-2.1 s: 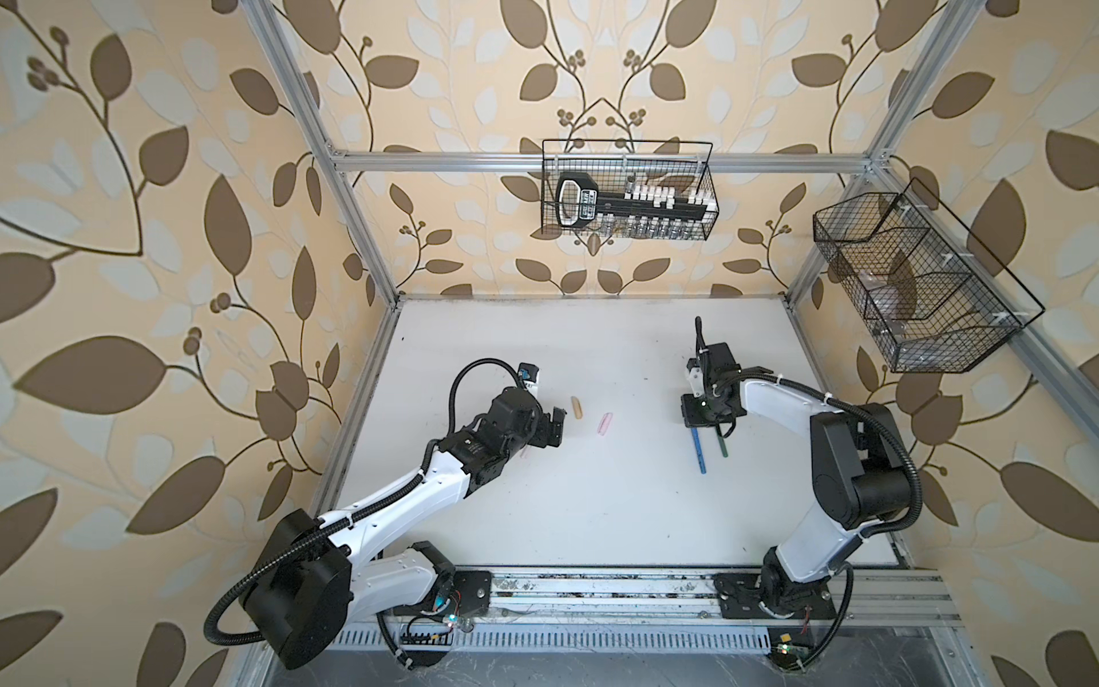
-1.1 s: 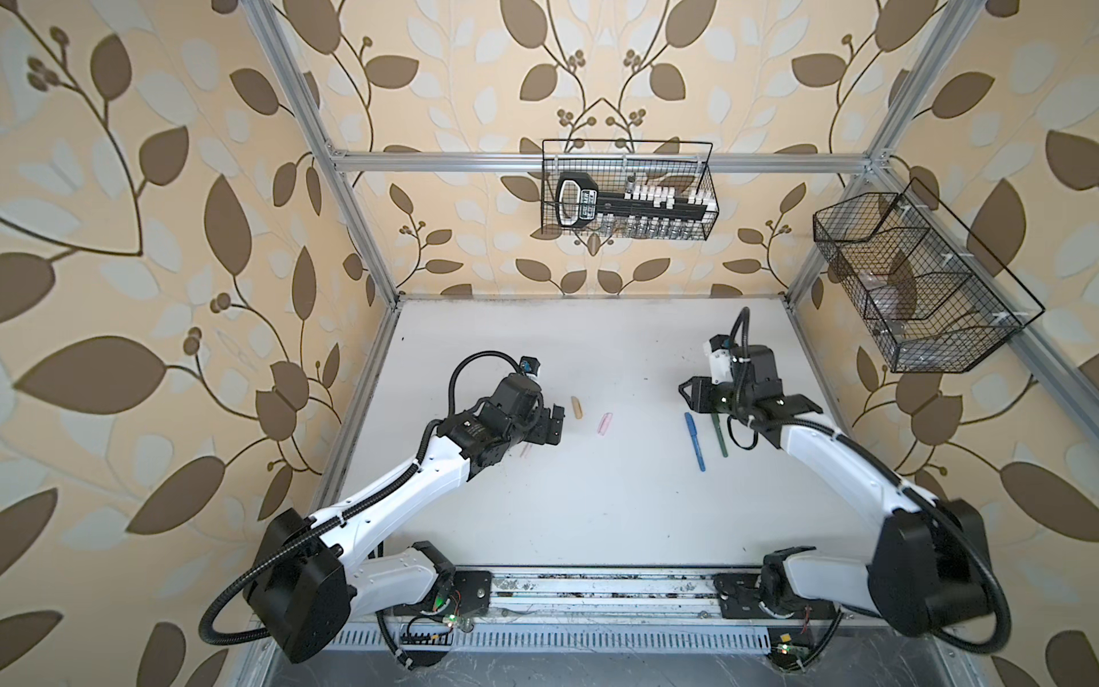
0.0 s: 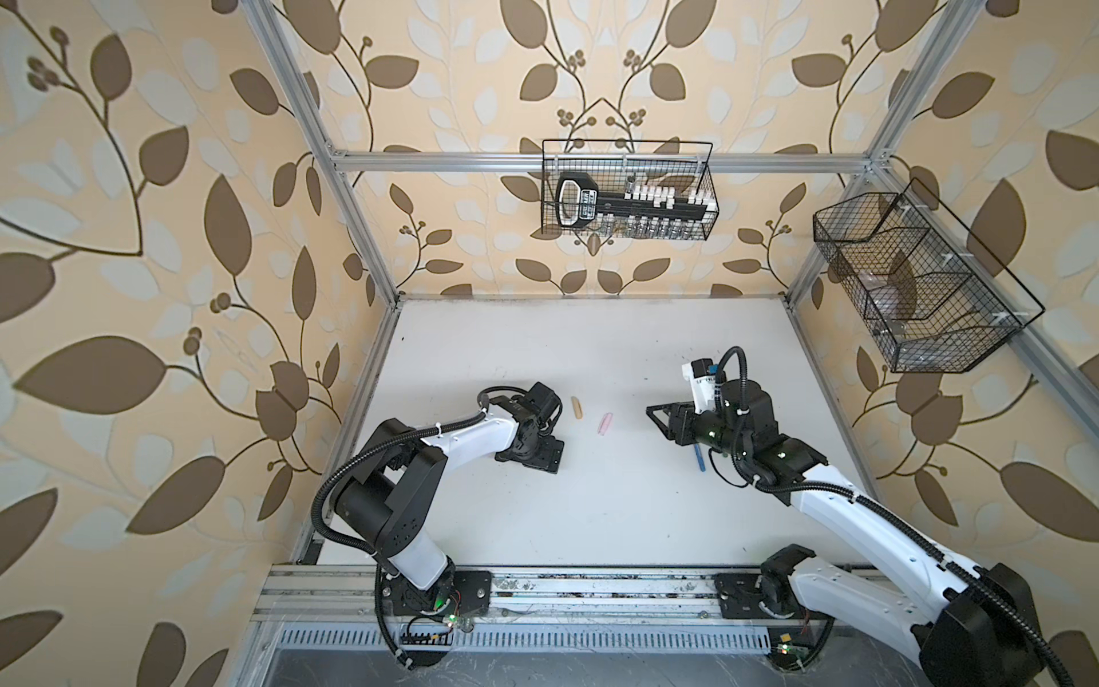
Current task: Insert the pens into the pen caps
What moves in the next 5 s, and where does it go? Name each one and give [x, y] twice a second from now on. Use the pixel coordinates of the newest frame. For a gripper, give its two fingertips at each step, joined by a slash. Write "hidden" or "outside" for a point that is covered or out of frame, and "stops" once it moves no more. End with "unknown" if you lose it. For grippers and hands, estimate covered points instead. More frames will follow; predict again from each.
pink pen: hidden hidden hidden hidden hidden hidden [589, 425] [596, 428] [603, 428] [620, 423] [619, 423]
robot's left gripper: [517, 457]/[554, 465] [528, 450]/[556, 457] [531, 448]/[552, 454] [536, 452]/[545, 455] [542, 453]/[546, 454] [566, 454]/[569, 454] [584, 448]/[586, 449] [592, 447]/[595, 448] [592, 448]/[602, 453] [593, 434]/[613, 442] [608, 442]/[620, 447]
robot's right gripper: [648, 410]/[664, 409] [649, 410]/[665, 408] [650, 409]/[666, 407] [649, 409]/[665, 407] [641, 417]/[657, 415] [615, 440]/[631, 440] [595, 429]/[608, 431] [593, 423]/[603, 425] [593, 419]/[594, 419] [609, 413]/[610, 413] [606, 415]/[607, 415]

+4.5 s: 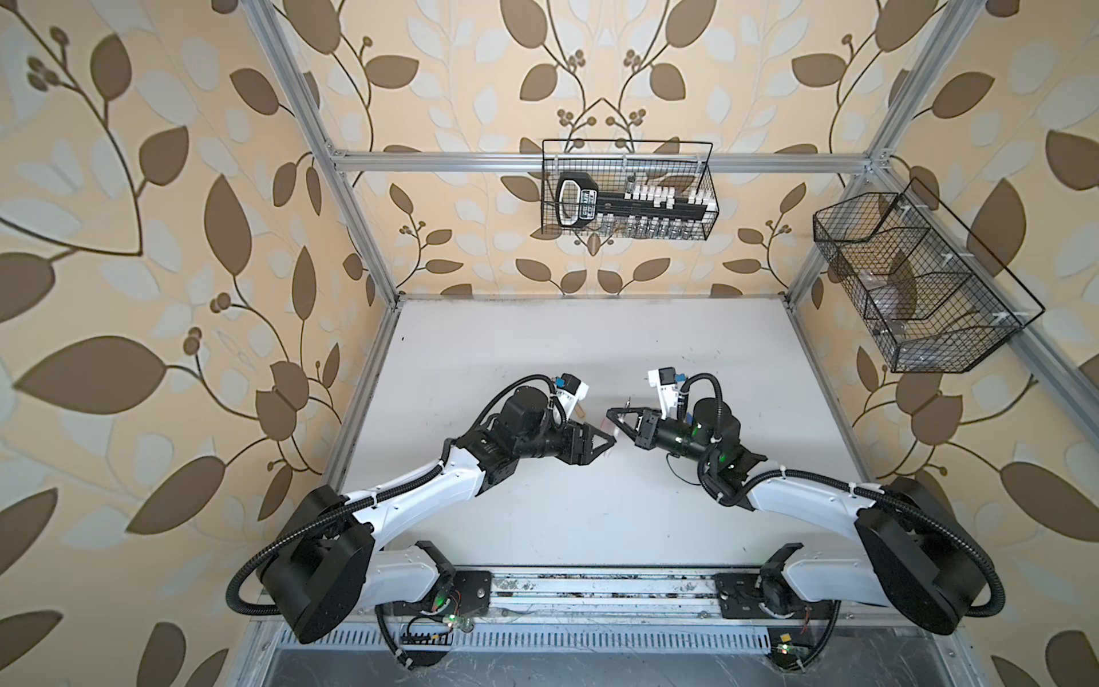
pink pen: [620, 423] [619, 423] [618, 424] [614, 424] [608, 423] [594, 417] [586, 420] stops
robot's left gripper: [593, 434]/[613, 442] [608, 442]/[620, 447] [610, 445]/[620, 450] [611, 449]/[618, 452] [610, 450]/[612, 451] [590, 440]/[593, 442] [578, 443]/[581, 445] stops
robot's right gripper: [609, 413]/[610, 413] [606, 415]/[607, 415] [604, 418]/[605, 417] [603, 416]/[604, 416] [601, 418]/[605, 418] [632, 387]/[648, 386] [606, 430]/[627, 426] [588, 421]/[608, 418] [594, 416]/[612, 410] [594, 424]/[608, 418] [601, 422]/[608, 419]

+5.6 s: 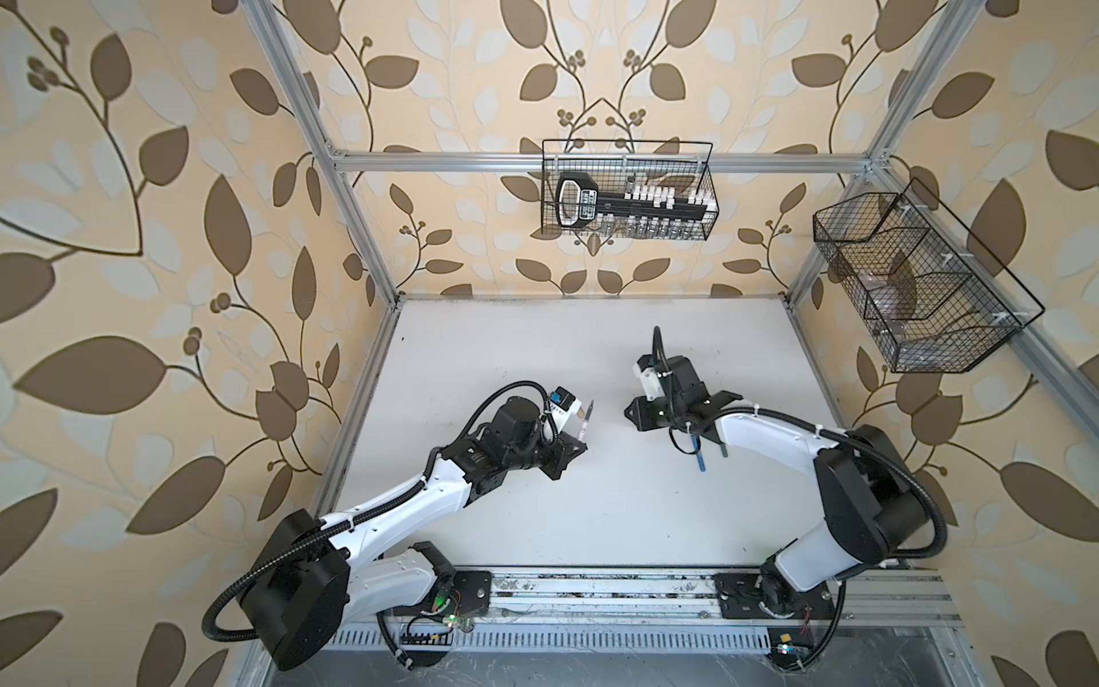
pink pen: [584, 424] [596, 429] [606, 434] stops
pink pen cap: [627, 414] [632, 396] [625, 384] [621, 390] stops
robot's left gripper: [581, 446]/[584, 448] [593, 454]/[596, 456] [602, 457]/[605, 459] stops
robot's right gripper: [625, 413]/[632, 412] [632, 387]/[636, 387] [623, 379]/[626, 379] [621, 384]/[623, 383] [618, 385]/[620, 384] [623, 384]/[625, 383] [620, 390]/[622, 389] [621, 388]/[623, 387] [624, 381]/[627, 380] [619, 384]/[622, 383] [617, 387]/[620, 386]

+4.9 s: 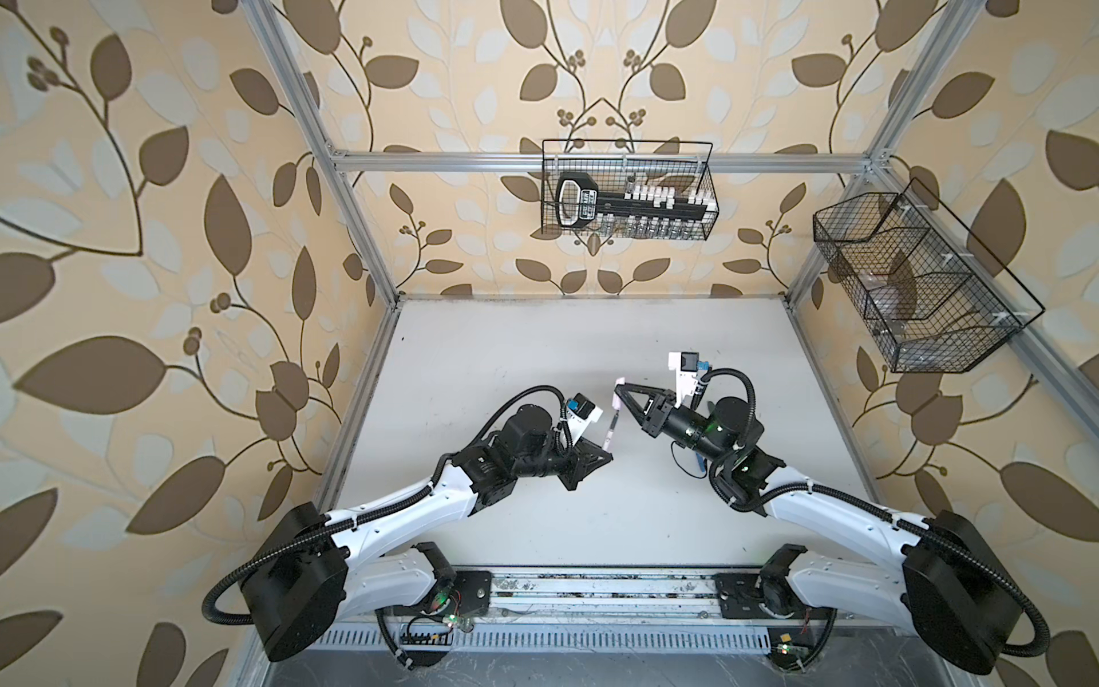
pink pen: [611, 431] [611, 431] [610, 431] [609, 427] [613, 419] [611, 411] [612, 412] [613, 410] [613, 402] [614, 389] [605, 375]
pink pen cap: [618, 393] [620, 398] [618, 400] [619, 400] [620, 397] [618, 392] [617, 394] [619, 391] [620, 384] [621, 371] [610, 357]
robot's left gripper: [607, 455]/[610, 458] [607, 454]/[610, 457] [604, 454]/[607, 457] [602, 451]/[605, 454] [609, 442]/[611, 445] [609, 432]/[612, 435] [610, 434]/[612, 437] [611, 431]/[614, 434] [610, 422]/[613, 425] [610, 397]/[612, 400] [610, 400]/[612, 403]
robot's right gripper: [617, 387]/[620, 386] [619, 392]/[621, 391] [619, 395]/[621, 394] [619, 393]/[620, 391] [622, 397]/[624, 395] [629, 402]/[638, 393] [615, 386]/[622, 379] [615, 387]/[618, 385] [616, 382]/[618, 381] [616, 366]/[618, 364] [618, 365]/[620, 364]

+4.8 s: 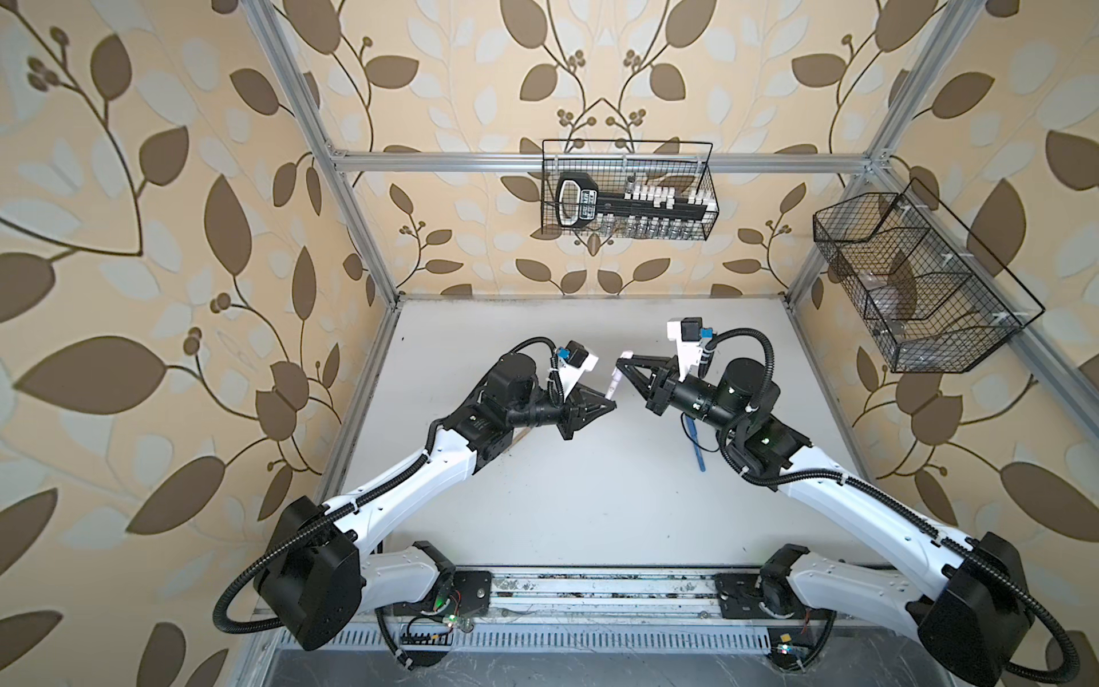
pink pen: [615, 381] [594, 367] [610, 386] [612, 393] [613, 396] [616, 392] [633, 397] [658, 423] [661, 447] [665, 458] [665, 457]
pink pen cap: [622, 364] [596, 350] [613, 369] [615, 376] [616, 380] [619, 376] [636, 379] [661, 400] [660, 425] [661, 437] [661, 436]
robot's left gripper: [608, 396]/[611, 399] [595, 388]/[597, 390] [608, 410]/[611, 413] [612, 418]/[614, 421] [614, 417]/[616, 420] [614, 411]/[617, 413] [607, 385]/[629, 408] [541, 386]/[582, 403] [520, 400]/[561, 409] stops
robot's right gripper: [617, 365]/[619, 364] [630, 384]/[640, 373] [617, 388]/[627, 379] [614, 372]/[620, 365] [609, 371]/[611, 369] [611, 367]/[612, 366] [627, 373]/[628, 372] [652, 383]/[655, 383] [654, 417]/[658, 416] [651, 430]/[654, 429] [657, 431]/[661, 431]

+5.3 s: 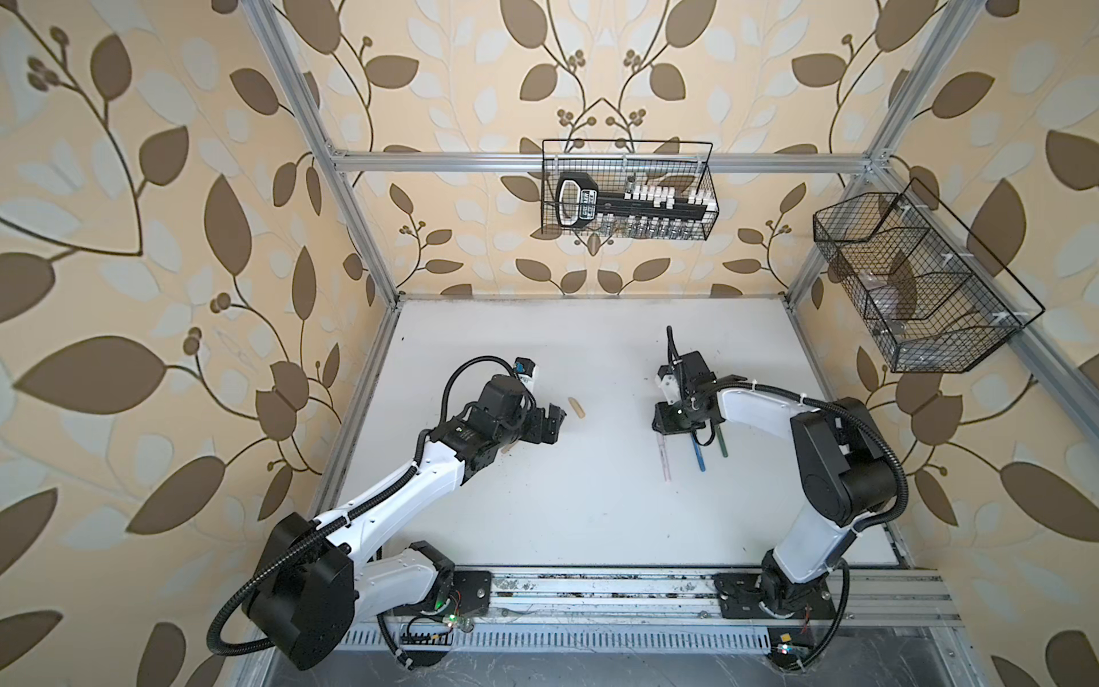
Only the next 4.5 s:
tan pen: [522, 435] [522, 435] hidden [522, 435] [523, 436] hidden hidden hidden hidden [599, 429]
robot's left gripper: [521, 407]/[562, 415] [511, 422]/[553, 426] [496, 447]/[538, 452] [501, 445]/[541, 451] [509, 446]/[543, 451] [517, 456]/[540, 461] [524, 460]/[534, 462] [537, 459]/[540, 460] [574, 444]/[576, 445] [590, 454]/[593, 455]
robot's right gripper: [654, 426]/[666, 425] [656, 391]/[674, 391] [641, 407]/[657, 405] [642, 411]/[659, 409] [636, 413]/[652, 411] [632, 414]/[648, 409] [634, 411]/[651, 405] [628, 411]/[645, 409] [597, 433]/[613, 432] [594, 421]/[606, 422]

